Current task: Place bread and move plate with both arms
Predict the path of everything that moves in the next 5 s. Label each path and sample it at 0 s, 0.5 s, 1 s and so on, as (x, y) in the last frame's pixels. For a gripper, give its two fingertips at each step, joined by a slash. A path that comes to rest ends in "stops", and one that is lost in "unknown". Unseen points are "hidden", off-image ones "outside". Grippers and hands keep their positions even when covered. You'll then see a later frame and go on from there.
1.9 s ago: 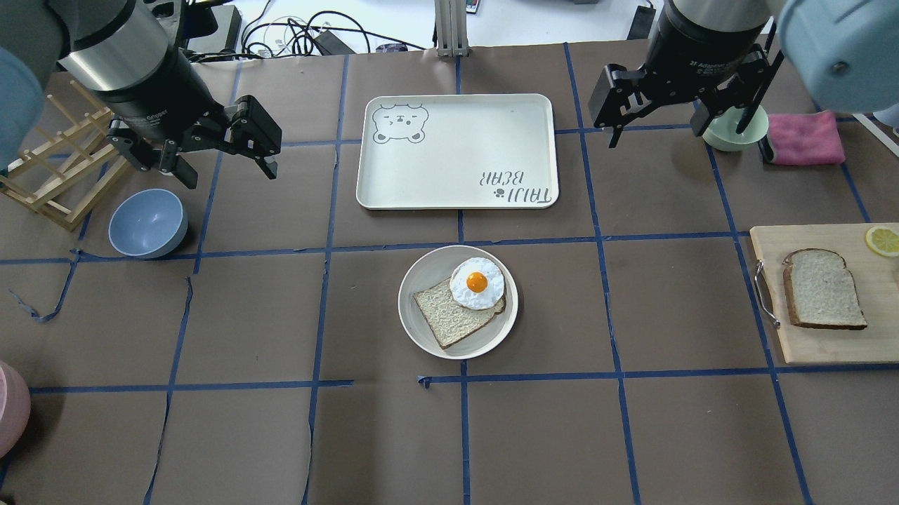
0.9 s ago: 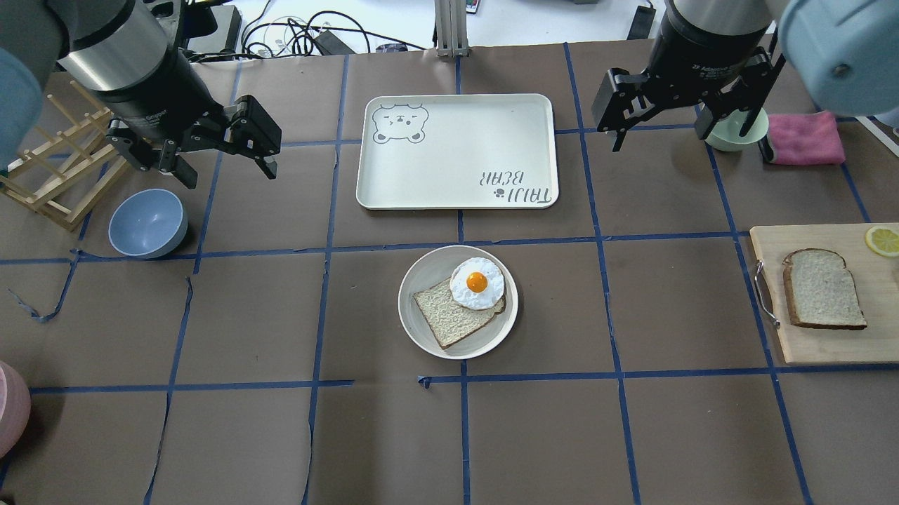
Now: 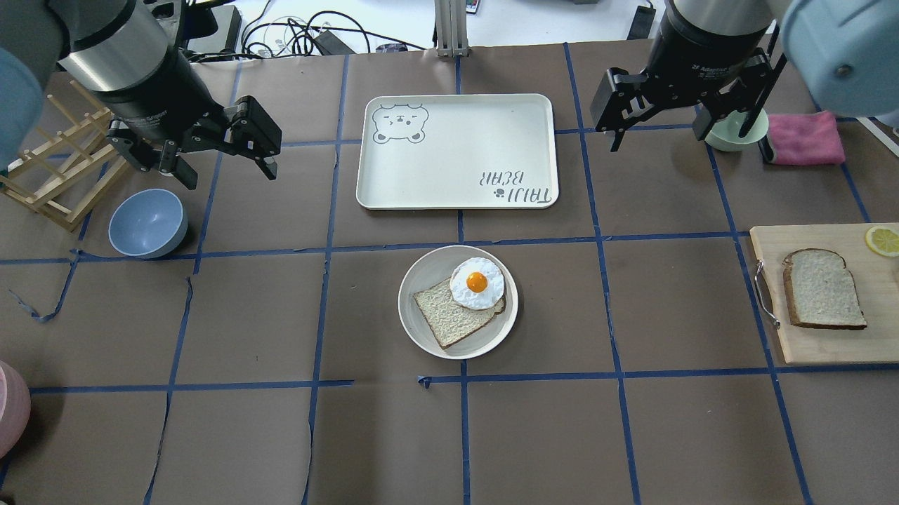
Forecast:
robot's right gripper: (616, 144)/(697, 133) (618, 143)/(700, 132) (619, 144)/(701, 132) (618, 143)/(700, 131) (618, 143)/(700, 131) (618, 142)/(700, 131) (618, 142)/(700, 131) (621, 141)/(703, 129) (678, 144)/(757, 133) (787, 178)/(852, 170) (853, 244)/outside

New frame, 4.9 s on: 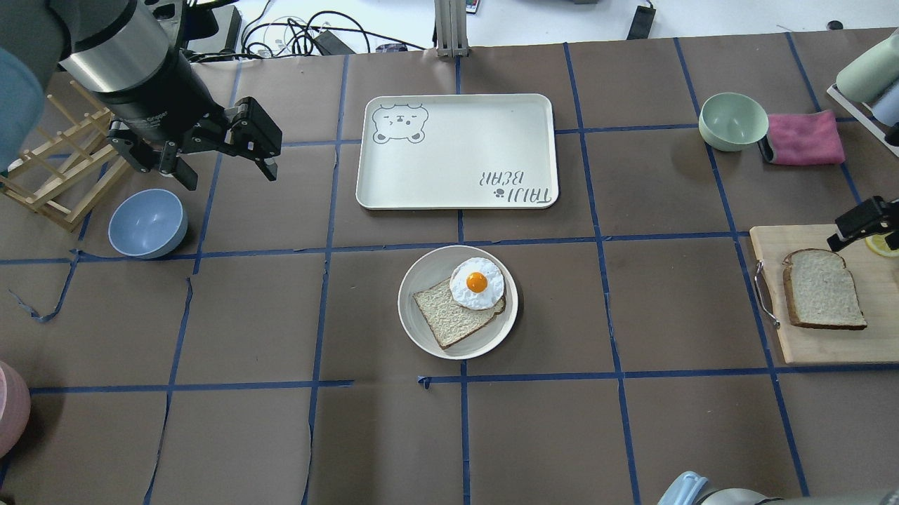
bread slice with dark crust: (825, 289) (825, 289) (825, 289) (823, 289) (821, 289) (817, 290) (817, 290) (823, 288) (845, 270) (836, 237) (755, 185)
robot's right gripper: (846, 236)/outside (857, 265)/outside (838, 279)/(885, 281) (837, 283)/(873, 284) (850, 285)/(857, 285) (856, 283)/(861, 283) (866, 284)/(867, 284) (872, 280)/(873, 280) (893, 251)/(893, 251) (894, 189)/(895, 189) (776, 153)/(777, 153)

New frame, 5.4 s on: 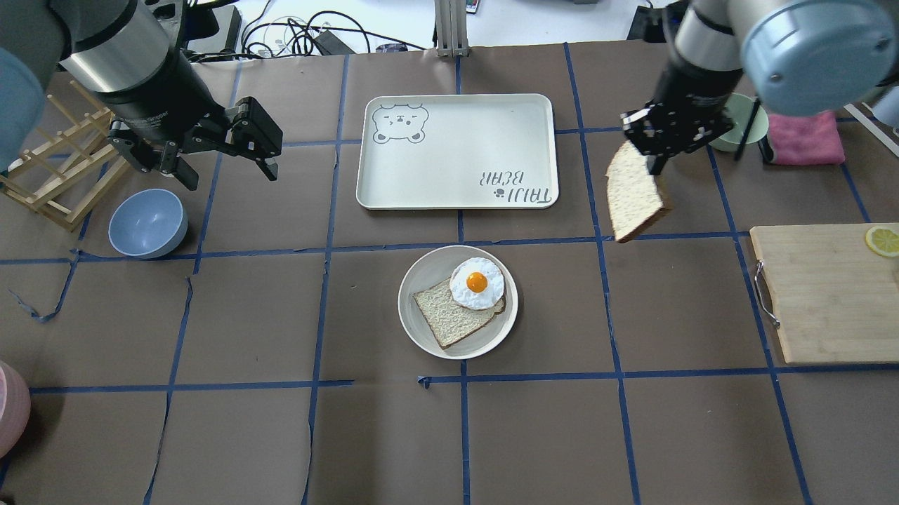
bread slice with dark crust: (636, 192) (519, 241) (445, 281) (448, 295) (469, 296) stops
robot's left gripper: (199, 184)/(272, 175) (199, 184)/(272, 175) (199, 184)/(272, 175) (199, 184)/(272, 175) (199, 184)/(272, 175) (201, 183)/(273, 174) (210, 186)/(281, 175) (262, 228)/(324, 212) (342, 280)/(396, 263) (373, 316)/(423, 299) (385, 326)/(422, 314)
robot's right gripper: (633, 172)/(633, 172) (486, 225)/(487, 226) (460, 263)/(461, 263) (466, 272)/(467, 272) (463, 231)/(503, 238) (496, 161)/(560, 159) (570, 124)/(643, 107) (578, 137)/(657, 127) (603, 138)/(683, 129) (619, 138)/(698, 128) (620, 138)/(700, 128)

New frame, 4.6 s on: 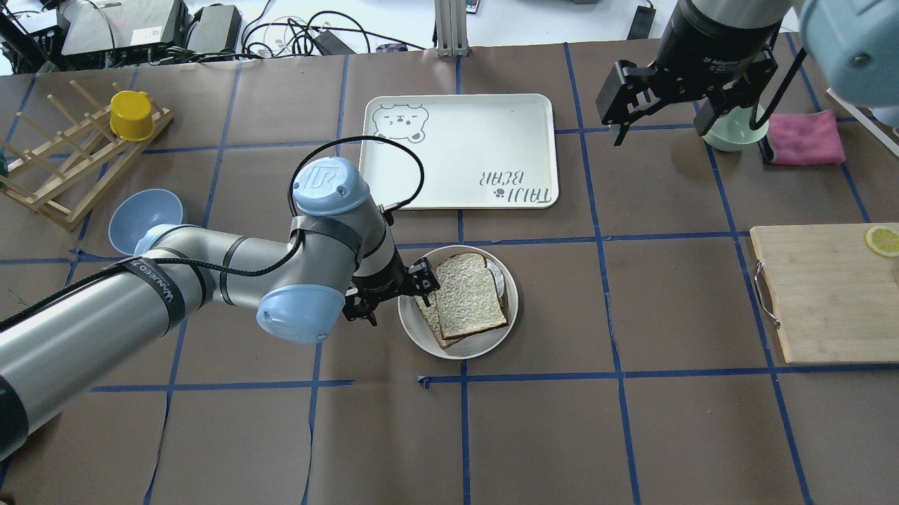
bread slice with dark crust: (471, 296) (471, 292) (473, 265) (475, 237) (476, 208) (476, 174) (476, 140) stops
round white plate: (458, 302) (458, 298) (460, 271) (461, 244) (462, 215) (461, 180) (461, 145) stops
pale bread slice: (458, 309) (458, 305) (460, 277) (461, 250) (462, 221) (462, 186) (462, 151) stops
robot's left gripper: (376, 321)/(424, 304) (390, 326)/(417, 317) (401, 318)/(404, 318) (404, 289)/(407, 288) (404, 225)/(407, 224) (406, 175)/(408, 174) (413, 159)/(415, 158) (412, 166)/(415, 164) (393, 161)/(418, 146) (359, 163)/(409, 134) (295, 190)/(362, 167)

